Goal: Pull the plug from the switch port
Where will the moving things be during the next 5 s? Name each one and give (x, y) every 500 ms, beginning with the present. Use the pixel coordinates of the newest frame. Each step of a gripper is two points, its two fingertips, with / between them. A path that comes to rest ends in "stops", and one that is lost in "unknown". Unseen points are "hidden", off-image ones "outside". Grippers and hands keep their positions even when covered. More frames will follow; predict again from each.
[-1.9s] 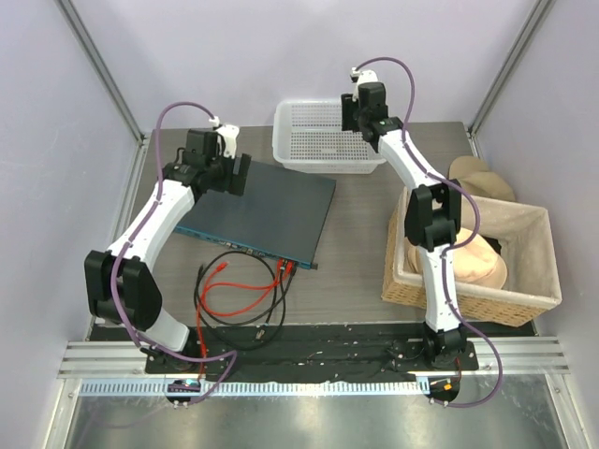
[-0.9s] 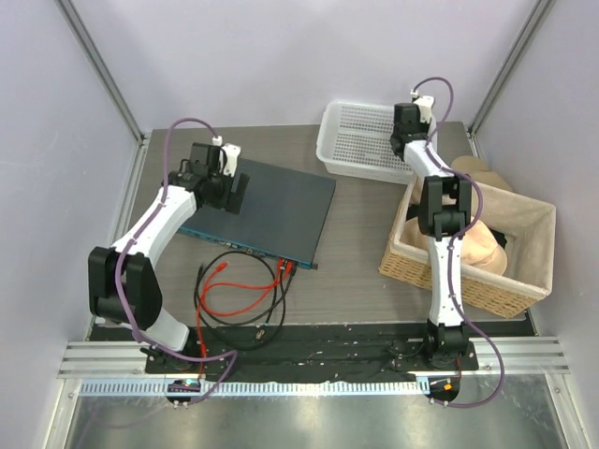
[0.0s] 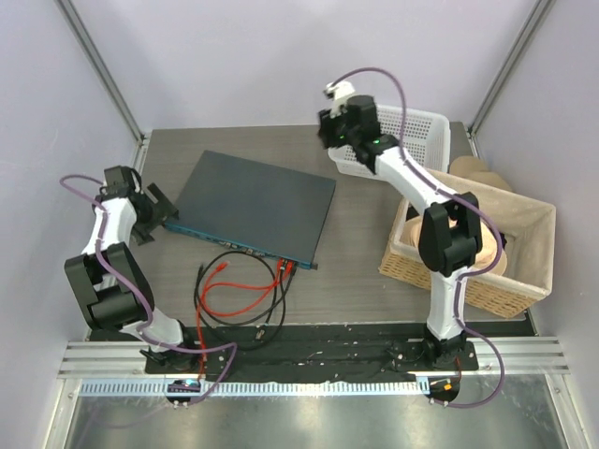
dark network switch: (255, 208) (255, 208) (256, 207) (266, 201) (281, 188) stops
red network cables: (238, 296) (238, 296) (238, 295) (234, 286) (217, 251) stops
black network cables: (243, 298) (243, 298) (243, 298) (238, 292) (220, 256) stops
robot's left gripper: (153, 239)/(175, 219) (174, 242)/(188, 220) (182, 238)/(195, 216) (196, 211)/(210, 192) (213, 177)/(227, 163) (199, 157)/(217, 147) (223, 208)/(237, 212) (238, 192)/(251, 200) (229, 232)/(240, 243) (238, 277)/(246, 286) (234, 274)/(242, 285)
robot's right gripper: (322, 133)/(334, 128) (302, 184)/(319, 174) (300, 184)/(319, 171) (310, 189)/(328, 176) (312, 194)/(329, 180) (311, 197)/(329, 182) (311, 199)/(330, 185) (322, 190)/(341, 182) (292, 198)/(310, 186) (293, 195)/(309, 183) (292, 211)/(304, 201)

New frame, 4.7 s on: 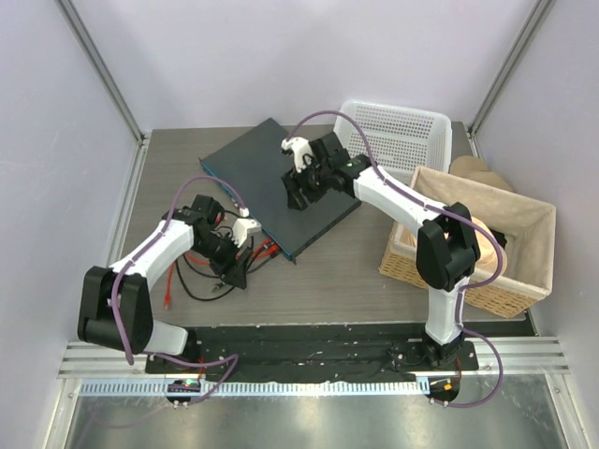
robot's left gripper: (239, 276)/(247, 286) (230, 273)/(237, 282) (229, 286)/(230, 288) stops
robot's right gripper: (290, 205)/(304, 193) (293, 212)/(304, 201) (282, 227)/(288, 217) (272, 237)/(272, 237) (268, 240)/(277, 224) (271, 239)/(283, 224) stops

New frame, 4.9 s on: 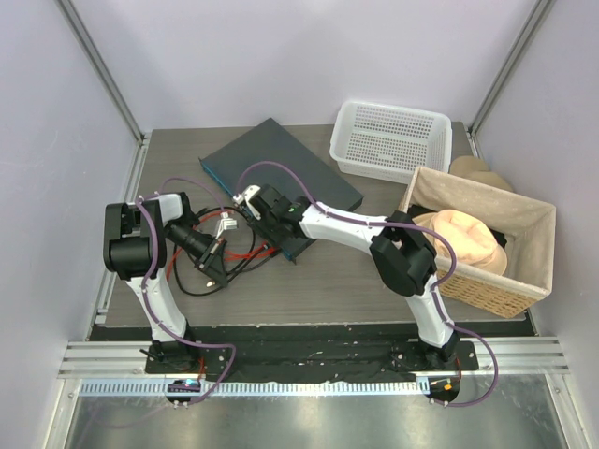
black network cables: (219, 252) (219, 252) (219, 252) (218, 251) (217, 250) (213, 254) (212, 249) (212, 245) (207, 253) (203, 259) (202, 261)
robot's left gripper: (228, 286)/(228, 286) (228, 286)/(228, 286) (228, 287)/(228, 287) (227, 286)/(227, 286) (220, 278)/(220, 278) (216, 291)/(216, 291) (211, 288)/(211, 288) (205, 251)/(205, 251) (178, 261)/(178, 261) (143, 284)/(143, 284) (155, 299)/(155, 299)
robot's right gripper: (272, 239)/(283, 227) (272, 240)/(282, 228) (272, 240)/(282, 228) (272, 240)/(282, 228) (272, 239)/(281, 228) (270, 235)/(279, 224) (268, 234)/(279, 221) (279, 204)/(300, 190) (280, 174)/(302, 160) (285, 167)/(308, 156) (301, 172)/(323, 162)

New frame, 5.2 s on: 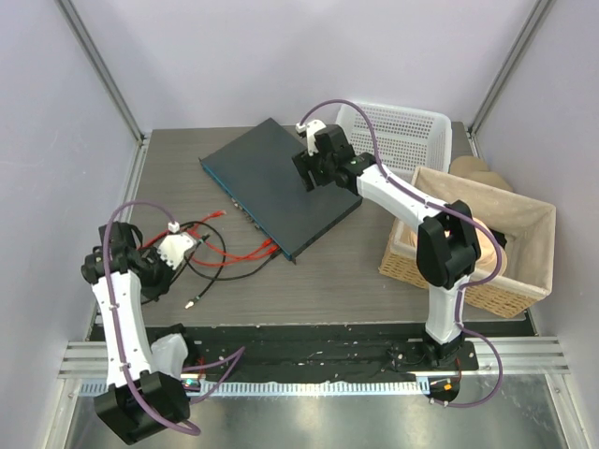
robot's left gripper: (168, 289)/(168, 289) (154, 252)/(154, 252) (157, 208)/(182, 211) (217, 221)/(233, 221) (242, 230)/(252, 227) (255, 237)/(260, 235) (260, 240)/(264, 238) (266, 241)/(270, 237) (269, 242)/(273, 238) stops
robot's right gripper: (305, 180)/(326, 168) (304, 177)/(325, 165) (308, 188)/(328, 175) (301, 195)/(321, 181) (300, 211)/(318, 196) (307, 224)/(323, 207) (311, 223)/(327, 204) (308, 228)/(322, 208) (308, 229)/(321, 208) stops

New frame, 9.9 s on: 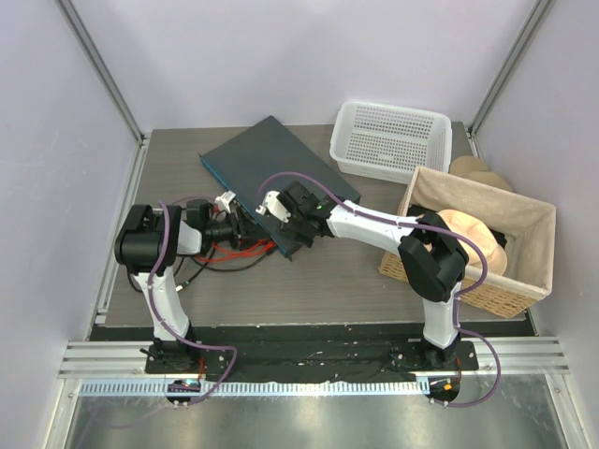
robot's left gripper: (267, 241)/(270, 236) (269, 239)/(272, 232) (269, 238)/(270, 233) (268, 237)/(268, 231) (269, 238)/(269, 233) (268, 237)/(269, 233) (266, 240)/(267, 236) (261, 240)/(264, 237) (254, 245)/(258, 243) (231, 220)/(237, 225) (217, 258)/(225, 266)

